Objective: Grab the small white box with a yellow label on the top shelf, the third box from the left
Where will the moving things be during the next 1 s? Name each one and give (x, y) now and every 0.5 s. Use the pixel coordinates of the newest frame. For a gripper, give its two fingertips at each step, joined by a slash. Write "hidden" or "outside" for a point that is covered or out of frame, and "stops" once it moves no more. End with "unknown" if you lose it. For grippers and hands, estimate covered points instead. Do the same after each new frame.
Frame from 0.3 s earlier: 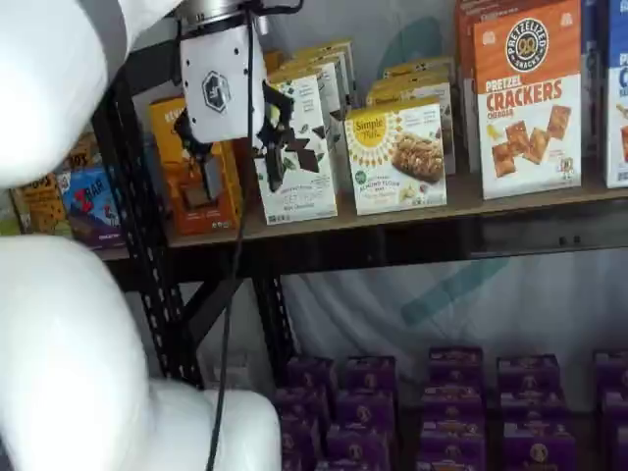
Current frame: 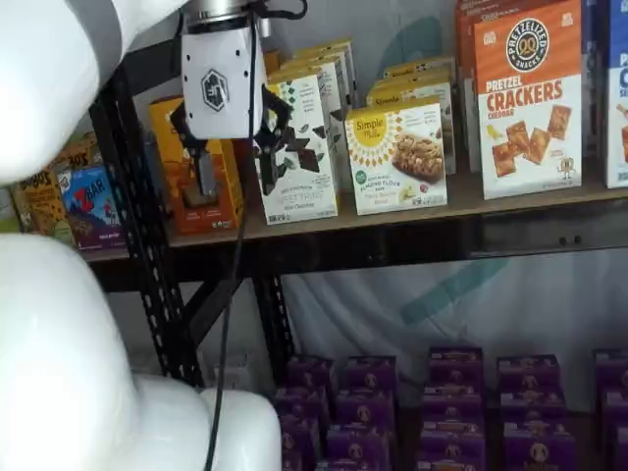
gripper: (210, 190)/(266, 191) (220, 193)/(276, 188) (258, 179)/(312, 171)

